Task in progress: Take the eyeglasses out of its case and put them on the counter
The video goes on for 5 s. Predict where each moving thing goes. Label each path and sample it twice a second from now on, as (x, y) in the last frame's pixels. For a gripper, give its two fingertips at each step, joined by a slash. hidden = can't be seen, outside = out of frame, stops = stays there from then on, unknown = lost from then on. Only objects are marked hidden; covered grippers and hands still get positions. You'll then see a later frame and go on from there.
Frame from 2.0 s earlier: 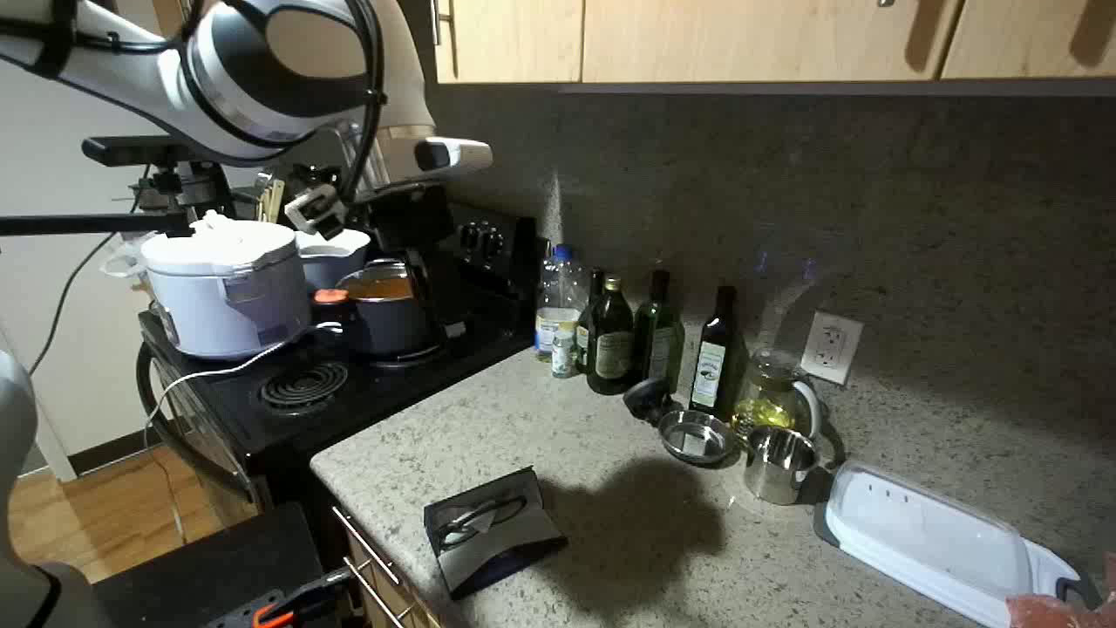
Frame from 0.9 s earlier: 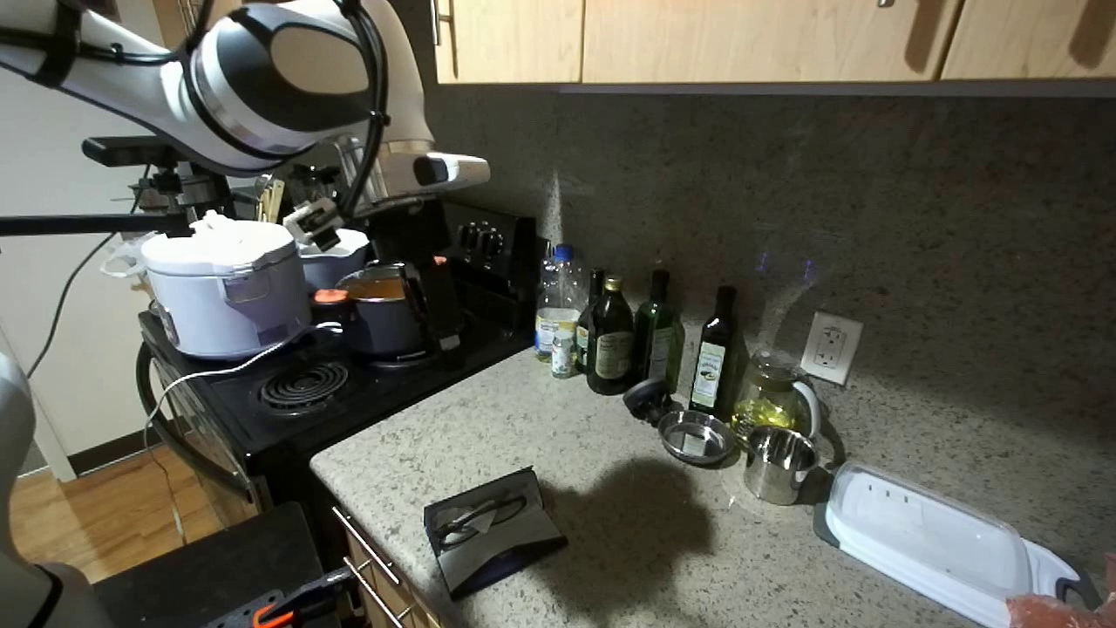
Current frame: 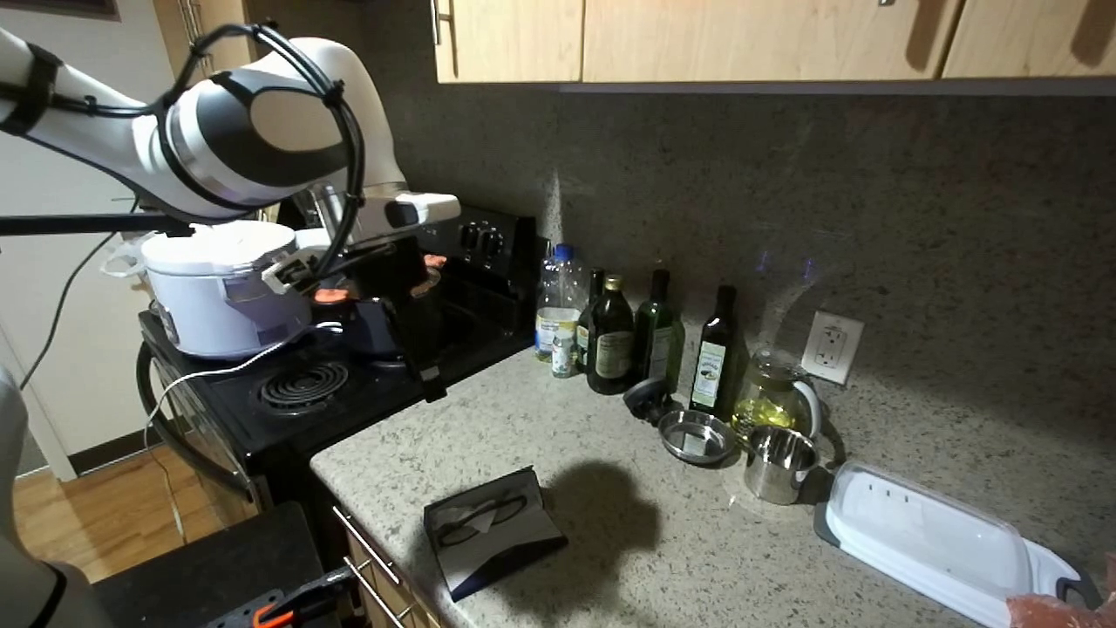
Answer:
gripper: (440, 395)/(422, 376) (439, 397)/(421, 378) (466, 422)/(444, 394) (481, 458)/(457, 424) (479, 485)/(458, 454) (479, 501)/(463, 474) (483, 516)/(467, 488) (491, 523)/(475, 497) (492, 524)/(479, 504) (490, 527)/(480, 510) (498, 524)/(488, 506)

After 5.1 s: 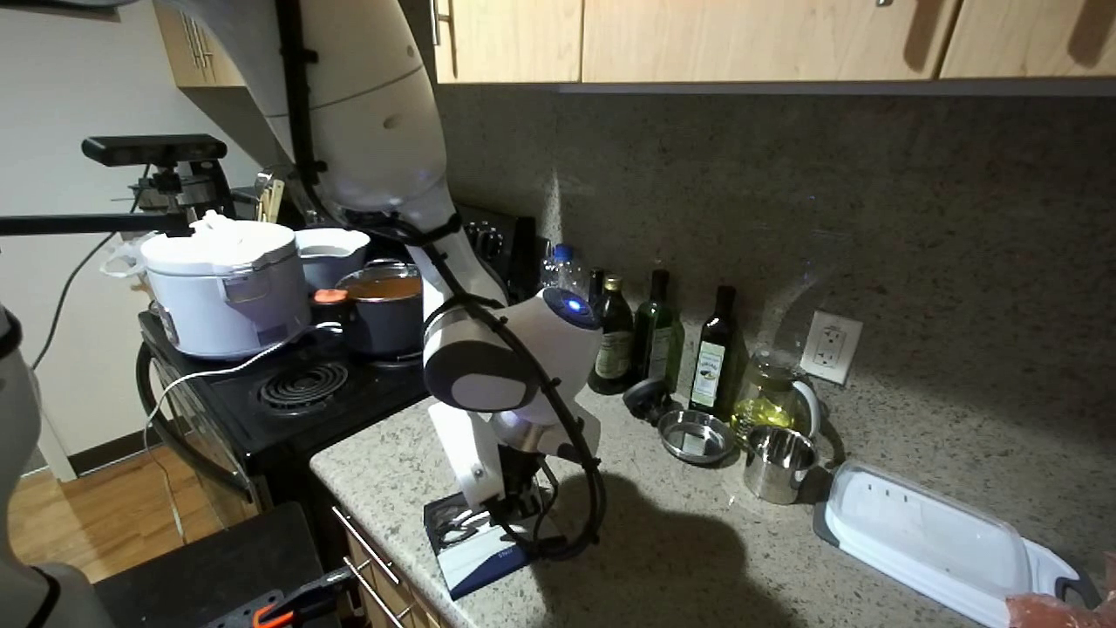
black-framed eyeglasses: (481, 518) (481, 518) (481, 518) (481, 518) (482, 518) (485, 518) (496, 508) (509, 496) (521, 485) (523, 436) (500, 412)
gripper: (498, 523)/(489, 504) (494, 519)/(486, 500) (486, 522)/(479, 506) (483, 524)/(476, 509) (476, 525)/(472, 514) (475, 522)/(473, 517) (488, 523)/(486, 519) (516, 518)/(513, 514) (526, 482)/(523, 479) (518, 438)/(514, 436) (497, 411)/(493, 410)

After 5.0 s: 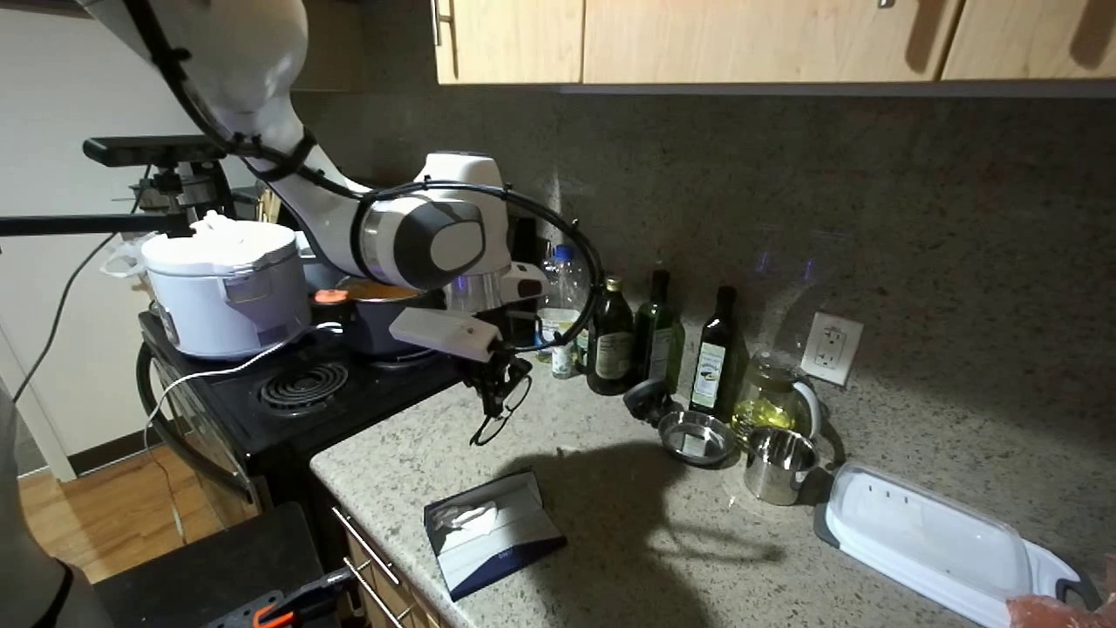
black-framed eyeglasses: (500, 412) (506, 414) (511, 417) (512, 418) (506, 416) (499, 413) (490, 411) (484, 419) (484, 434) (486, 438) (489, 442)
gripper: (497, 411)/(493, 410) (498, 422)/(494, 421) (509, 422)/(506, 422) (509, 420)/(506, 420) (509, 421)/(505, 421) (500, 415)/(496, 416) (481, 411)/(478, 411) (476, 418)/(473, 419) (475, 436)/(472, 437) stops

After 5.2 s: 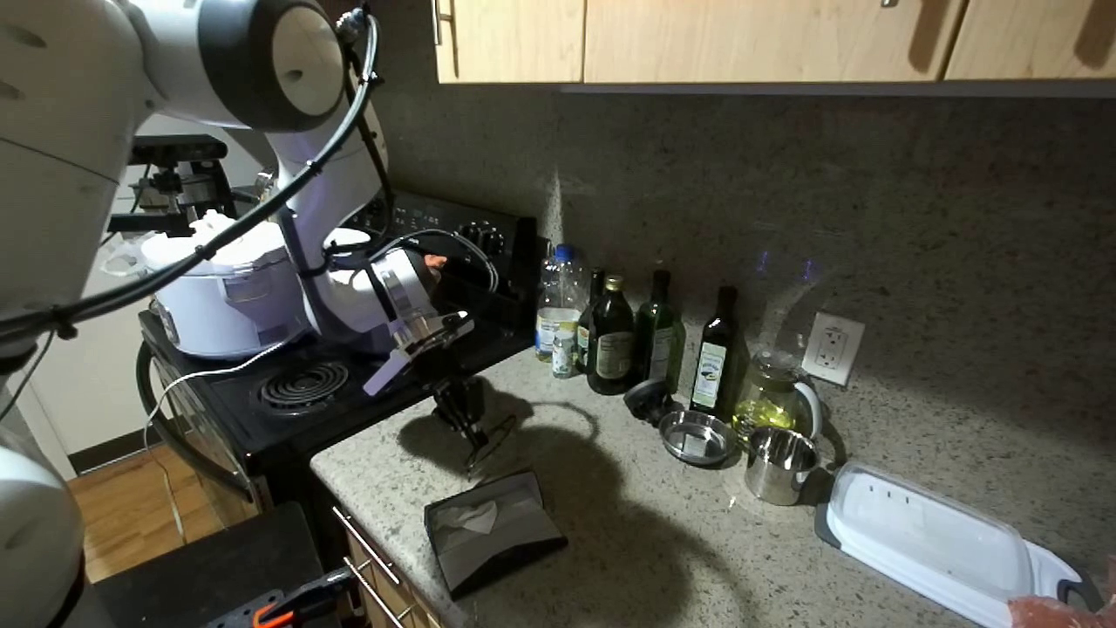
gripper: (482, 445)/(479, 446) (485, 447)/(482, 448) (485, 451)/(483, 452) (485, 455)/(482, 456) (481, 455)/(479, 456) (479, 457)/(477, 459) (479, 457)/(476, 459) (481, 456)/(473, 462) (480, 454)/(472, 460) (472, 439)/(458, 450) (471, 408)/(449, 423)

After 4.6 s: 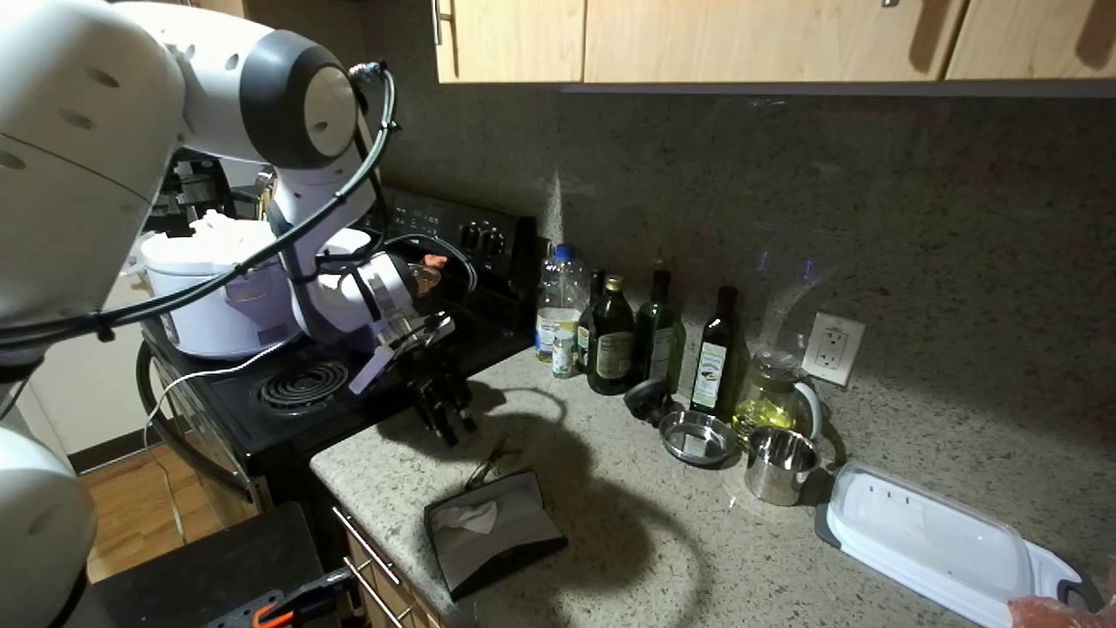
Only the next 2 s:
gripper: (471, 432)/(454, 444) (471, 402)/(447, 418) (465, 385)/(439, 398) (451, 373)/(420, 377) (435, 367)/(397, 364)

